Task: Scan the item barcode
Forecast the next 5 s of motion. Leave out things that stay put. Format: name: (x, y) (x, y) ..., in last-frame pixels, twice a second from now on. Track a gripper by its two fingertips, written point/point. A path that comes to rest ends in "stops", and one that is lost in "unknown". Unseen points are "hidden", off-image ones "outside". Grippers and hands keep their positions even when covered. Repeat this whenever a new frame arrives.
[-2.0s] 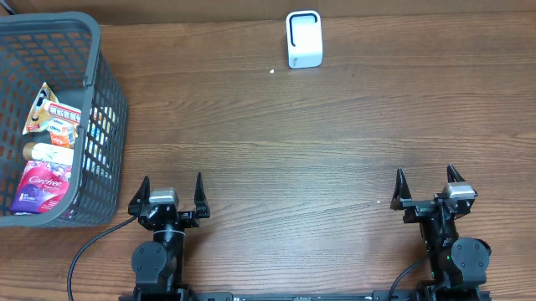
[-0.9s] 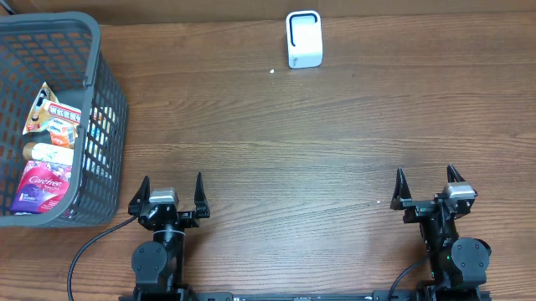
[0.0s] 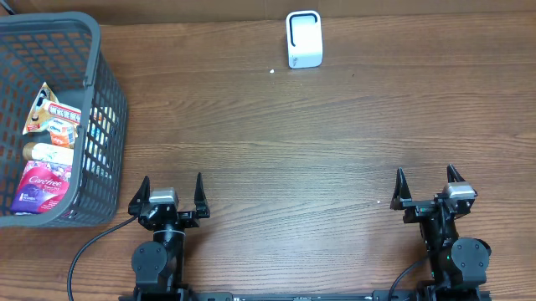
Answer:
robot's left gripper: (152, 178)/(196, 175) (152, 178)/(196, 175) (158, 176)/(201, 174) (164, 163)/(215, 181) (132, 154)/(191, 165) (10, 151)/(91, 128) outside/(13, 90) outside (8, 138)/(40, 101) (47, 140)/(78, 107) (55, 161)/(83, 128)

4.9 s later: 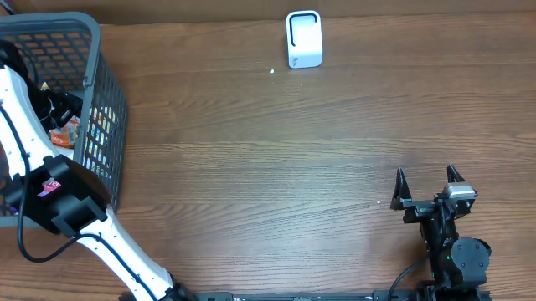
white tube with gold cap: (59, 156) (59, 156) hidden hidden (39, 117) (64, 35) (209, 91) (297, 125) (304, 127) (318, 125) (329, 125)
robot's left gripper: (55, 156)/(83, 123) (58, 176)/(84, 144) (76, 164)/(85, 153) (85, 160)/(85, 160) (34, 115)/(35, 114) (68, 44)/(69, 43) (270, 82)/(270, 82) (295, 128)/(295, 128) (307, 118)/(309, 118) (279, 84)/(303, 81) (74, 49)/(114, 27)

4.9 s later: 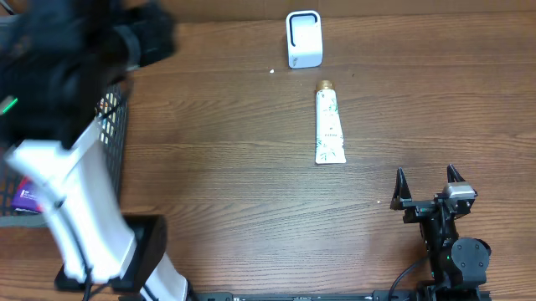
pink and purple Carefree pack: (44, 186) (44, 186) (44, 186) (44, 187) (44, 186) (23, 147) (118, 66) (235, 99) (260, 145) stops
robot's left gripper: (119, 42)/(154, 26) outside/(29, 78) (31, 165)/(63, 129) (43, 185)/(69, 153) (64, 182)/(65, 181) (13, 137)/(13, 137) (69, 33)/(69, 33) (267, 108)/(267, 108) (248, 135)/(281, 136) (145, 47)/(193, 27) outside/(18, 56)

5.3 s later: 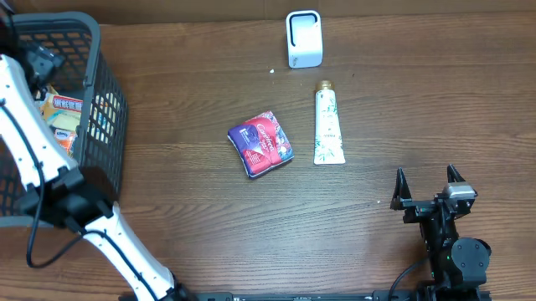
robot's left gripper: (29, 113)/(55, 75) (42, 115)/(65, 83) (30, 114)/(53, 79) (30, 141)/(42, 106) (68, 141)/(79, 110) (80, 132)/(89, 108) (68, 126)/(81, 103) (56, 163)/(76, 144) (59, 150)/(79, 136) (74, 150)/(77, 148) (61, 137)/(61, 137)

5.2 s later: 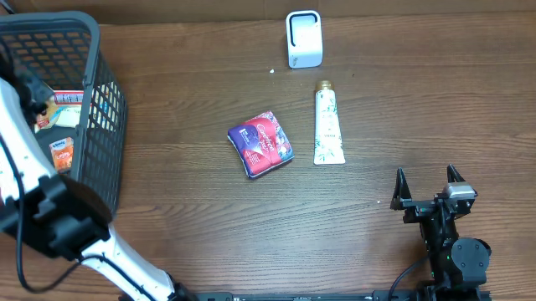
small orange tissue pack: (63, 154) (63, 154) (63, 154) hidden (33, 99) (89, 64) (215, 75) (289, 116) (302, 128) stops
robot's left gripper: (40, 112)/(40, 112) (55, 143)/(78, 124) (69, 157)/(88, 143) (70, 158)/(70, 158) (51, 123)/(51, 123) (50, 45)/(50, 45) (229, 75)/(230, 75) (300, 112)/(301, 112) (276, 104)/(297, 102) (164, 56)/(203, 38) (10, 109)/(37, 59)

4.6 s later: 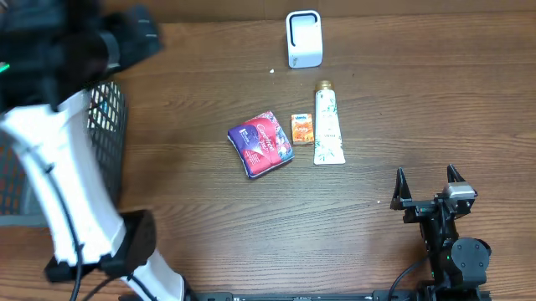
yellow printed pouch: (72, 107) (72, 107) (72, 107) (72, 107) (72, 107) (72, 107) (72, 107) (72, 108) (71, 115) (29, 83) (156, 66)
robot's left gripper: (118, 64)/(162, 36) outside/(20, 68) (21, 132)/(37, 88) (20, 122)/(35, 80) (51, 127)/(66, 91) (71, 120)/(89, 89) (83, 121)/(99, 89) (87, 124)/(99, 103) (95, 122)/(96, 121) (19, 81)/(19, 81) (168, 72)/(168, 72)

